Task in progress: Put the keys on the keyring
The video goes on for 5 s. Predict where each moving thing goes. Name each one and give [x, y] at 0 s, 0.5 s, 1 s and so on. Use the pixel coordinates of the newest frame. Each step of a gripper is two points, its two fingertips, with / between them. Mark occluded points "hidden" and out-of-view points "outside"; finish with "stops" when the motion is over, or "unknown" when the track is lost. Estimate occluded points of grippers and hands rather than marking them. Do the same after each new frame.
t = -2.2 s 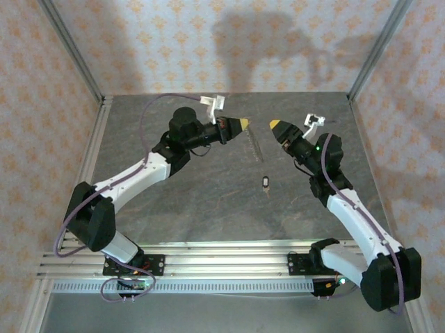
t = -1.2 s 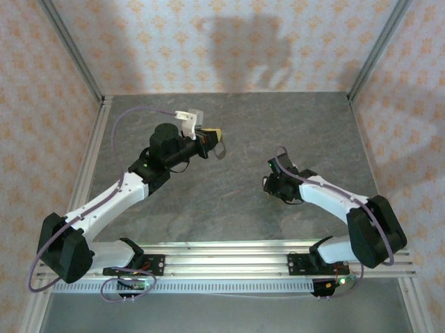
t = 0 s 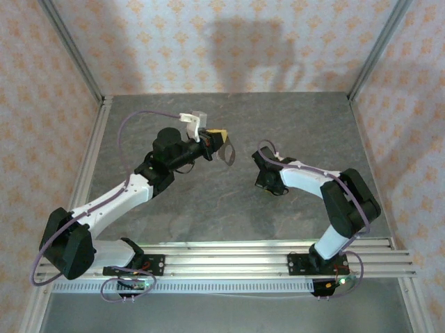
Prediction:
keyring with oval metal plate: [227, 151] [229, 156] [229, 154] [229, 155] [231, 159] [229, 161] [225, 162] [229, 161] [229, 160] [228, 159] [232, 160]
key with black tag: hidden hidden [267, 162] [262, 169] [260, 192] [263, 193] [263, 193] [263, 193] [263, 185] [263, 174] [263, 166]
robot's left gripper: [225, 132]/[225, 132] [227, 135]/[227, 135] [224, 138]/[224, 138] [230, 135]/[230, 135] [231, 140]/[231, 140] [225, 141]/[225, 141] stops
robot's right gripper: [269, 184]/[269, 184] [271, 173]/[271, 173] [272, 158]/[272, 158] [263, 147]/[263, 147] [265, 153]/[265, 153] [269, 185]/[275, 189] [268, 184]/[274, 187] [266, 185]/[271, 187] [267, 187]/[268, 188] [267, 180]/[267, 180] [263, 153]/[263, 153]

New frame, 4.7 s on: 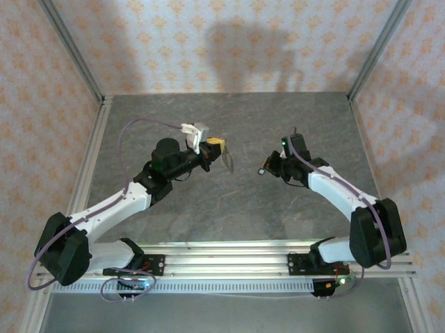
keyring with oval metal plate: [227, 158] [235, 161] [243, 164] [249, 167] [250, 168] [253, 166] [255, 166] [255, 166] [252, 162] [251, 151] [244, 141]
key with black tag: [263, 169] [263, 163] [262, 157] [263, 152] [263, 153] [259, 153] [259, 153] [260, 152] [258, 150] [256, 141] [251, 130]
robot's left gripper: [223, 141]/[223, 141] [228, 142]/[228, 142] [244, 150]/[244, 150] [250, 149]/[250, 149] [254, 149]/[254, 149] [256, 149]/[256, 149] [257, 149]/[257, 149] [255, 146]/[255, 146] [254, 144]/[254, 144] [252, 137]/[252, 137] [242, 116]/[242, 116]
robot's right gripper: [266, 165]/[266, 165] [263, 148]/[263, 148] [266, 141]/[266, 141] [265, 143]/[265, 143] [266, 142]/[266, 142] [260, 143]/[260, 143] [260, 142]/[260, 142] [262, 143]/[262, 143] [260, 143]/[260, 143] [258, 141]/[259, 142] [271, 134]/[274, 135]

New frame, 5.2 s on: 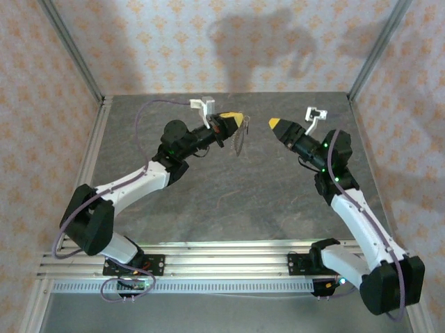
keyring with oval metal plate: [239, 137] [244, 132] [245, 133] [238, 128] [240, 128] [240, 129] [241, 129] [242, 130] [244, 130] [244, 133] [240, 128]
robot's right gripper: [271, 121]/[274, 124] [260, 108]/[262, 112] [252, 111]/[253, 114] [251, 118]/[254, 119] [257, 107]/[259, 110] [247, 103]/[248, 104] [249, 106]/[250, 108] [248, 108]/[248, 110] stops

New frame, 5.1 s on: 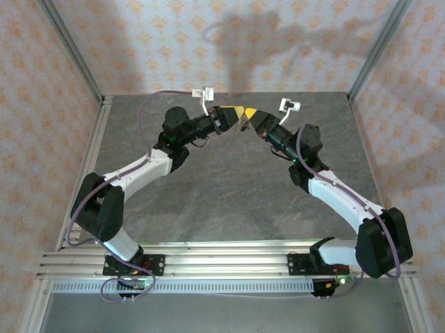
keyring with oval metal plate: [238, 126] [237, 129] [239, 135] [240, 143] [241, 140] [241, 137] [240, 134] [239, 131] [251, 130] [247, 129] [244, 128]
key with black tag: [245, 125] [244, 126] [244, 127] [244, 130] [243, 131] [244, 128] [245, 124] [245, 121] [253, 122] [254, 117] [250, 117]
robot's left gripper: [239, 107]/[242, 108] [240, 108]/[242, 108] [241, 105]/[242, 106] [237, 105]/[238, 107] [239, 116]/[240, 118] [242, 119]/[243, 120] [243, 118]/[243, 118] [242, 113]/[242, 113] [247, 110]/[247, 110] stops
robot's right gripper: [247, 111]/[247, 111] [247, 112]/[247, 112] [246, 114]/[246, 114] [246, 118]/[246, 118] [245, 118]/[245, 118] [245, 117]/[245, 117] [246, 116]/[246, 116] [267, 107]/[268, 110] [251, 116]/[251, 116] [255, 133]/[256, 134] [259, 115]/[266, 116]

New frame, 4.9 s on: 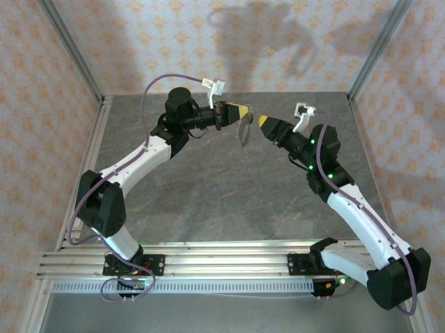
keyring with oval metal plate: [244, 128] [243, 125] [243, 126] [243, 128] [243, 130] [249, 131] [254, 131] [248, 127] [246, 128] [246, 128] [239, 123]
robot's left gripper: [246, 109]/[246, 109] [247, 109]/[247, 109] [246, 109]/[246, 109] [247, 110]/[247, 110] [247, 109]/[247, 109] [248, 109]/[248, 109] [249, 107]/[249, 107] [250, 107]/[250, 107] [250, 108]/[250, 108] [245, 105]/[247, 106] [237, 88]/[240, 90]
robot's right gripper: [262, 118]/[268, 120] [249, 116]/[255, 117] [248, 119]/[248, 119] [247, 122]/[247, 122] [241, 123]/[245, 123] [272, 108]/[277, 109] [261, 101]/[263, 103] [253, 106]/[253, 107] [254, 109]/[254, 109] [254, 111]/[254, 111] [250, 101]/[250, 101]

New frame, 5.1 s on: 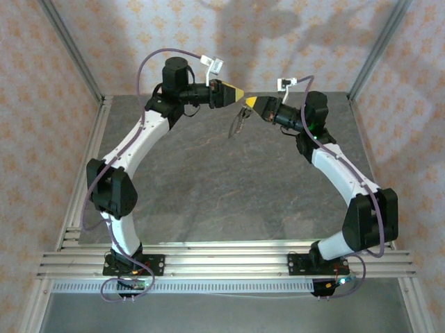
keyring with oval metal plate: [238, 122] [240, 125] [242, 127] [244, 127] [247, 125] [250, 121] [249, 116] [247, 114] [248, 114] [249, 118] [252, 119]
key with black tag: [247, 113] [247, 115] [248, 116] [248, 115] [250, 113] [252, 110] [252, 102] [253, 103] stops
robot's left gripper: [239, 90]/[242, 92] [241, 100]/[243, 102] [241, 106]/[242, 107] [243, 105]/[244, 106] [245, 102]/[245, 102] [245, 100]/[245, 100] [244, 90]/[244, 90] [248, 94]/[248, 94] [250, 95]/[250, 95] stops
robot's right gripper: [248, 101]/[248, 101] [246, 104]/[246, 104] [246, 104]/[246, 104] [247, 103]/[247, 103] [248, 101]/[248, 101] [261, 97]/[263, 99] [263, 107]/[270, 108] [256, 111]/[263, 111] [252, 104]/[259, 104] [254, 105]/[258, 105] [255, 102]/[263, 101]

